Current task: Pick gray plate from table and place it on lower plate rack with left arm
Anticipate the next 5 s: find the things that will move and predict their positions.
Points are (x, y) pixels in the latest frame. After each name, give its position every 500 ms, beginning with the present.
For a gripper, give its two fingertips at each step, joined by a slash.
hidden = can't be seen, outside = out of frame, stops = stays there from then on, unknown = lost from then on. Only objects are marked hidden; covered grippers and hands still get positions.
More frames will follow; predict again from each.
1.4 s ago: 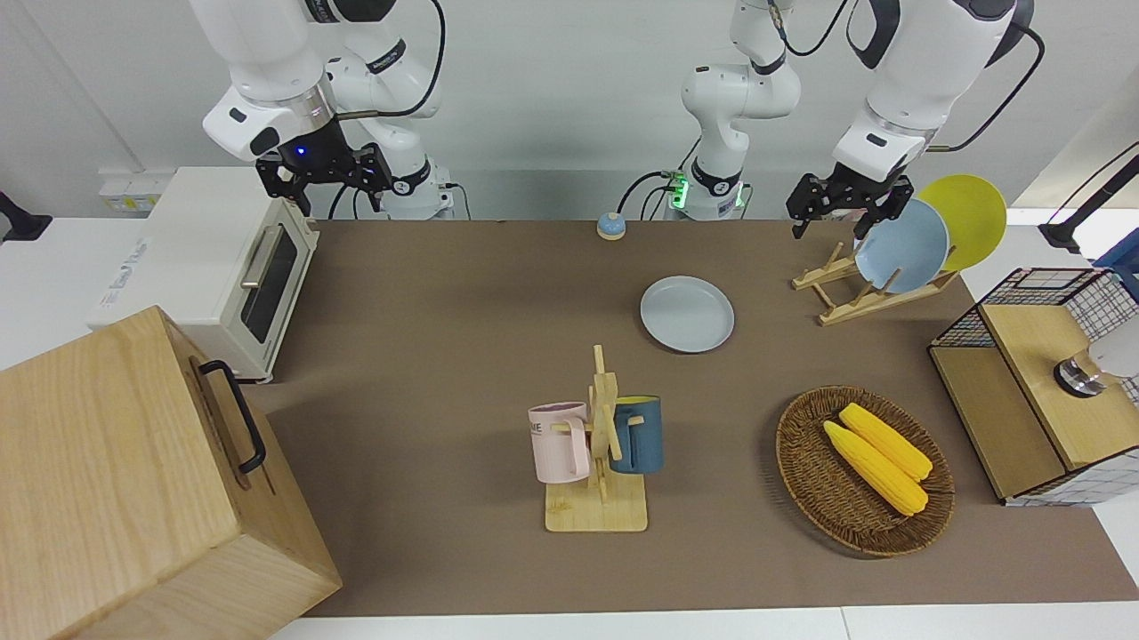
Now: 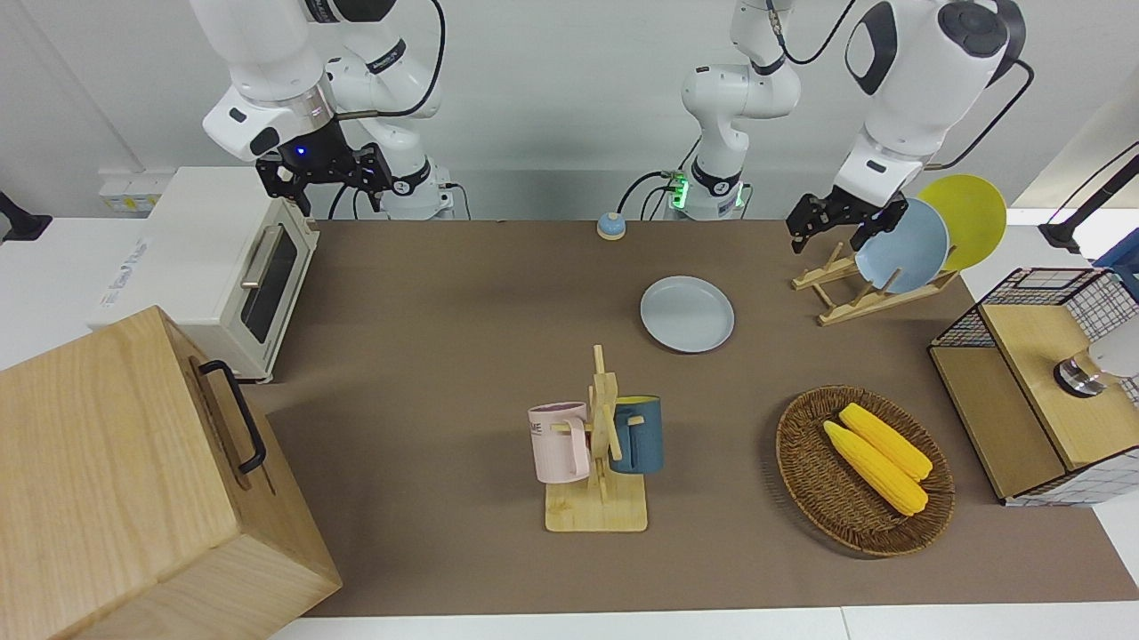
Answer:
gray plate: (687, 313) (687, 313) (687, 313) (687, 313) (687, 313) (684, 314) (679, 317) (676, 318) (677, 314) (690, 300) (727, 276)
robot's left gripper: (798, 249)/(852, 246) (763, 275)/(808, 270) (735, 287)/(776, 281) (720, 292)/(758, 286) (697, 308)/(734, 300) (699, 311)/(725, 305) (709, 310)/(717, 308) (713, 309)/(714, 308) (713, 307)/(715, 307) (726, 286)/(728, 285) (763, 258)/(765, 258)

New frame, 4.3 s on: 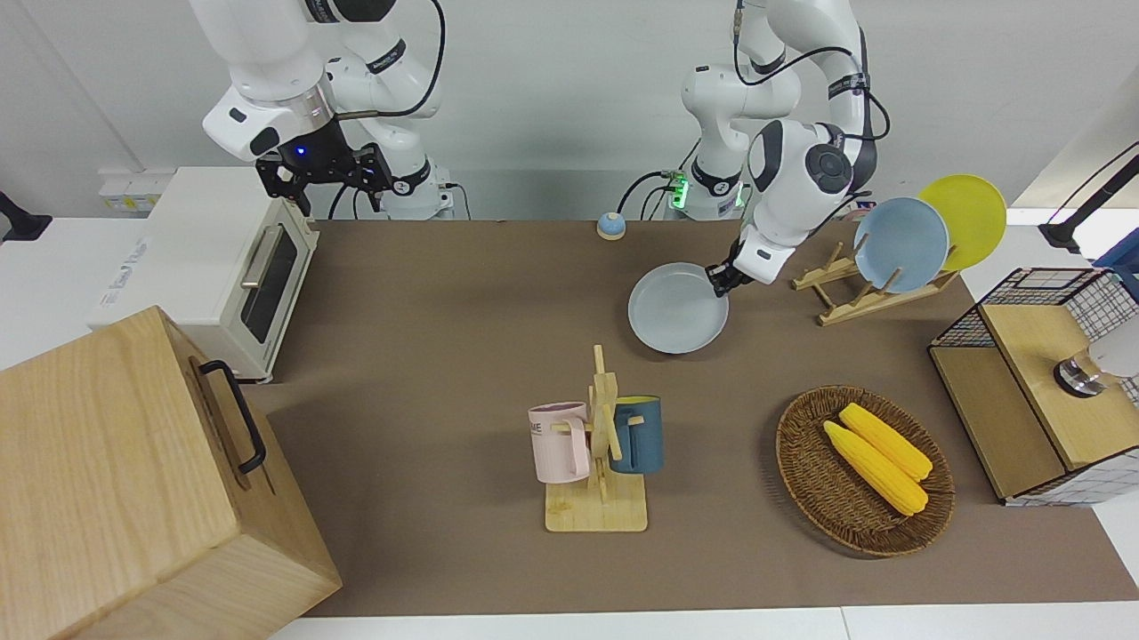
gray plate: (678, 308) (715, 284) (751, 260) (801, 248) (847, 240) (873, 238) (877, 244) (863, 260) (850, 274) stops
robot's left gripper: (718, 293)/(720, 293) (746, 269)/(748, 269) (797, 238)/(799, 238) (845, 221)/(848, 220) (895, 205)/(897, 204) (917, 200)/(920, 198) (923, 202)/(925, 200) (896, 228)/(899, 226) (882, 238)/(884, 236) (869, 246)/(894, 229) (856, 252)/(904, 225)

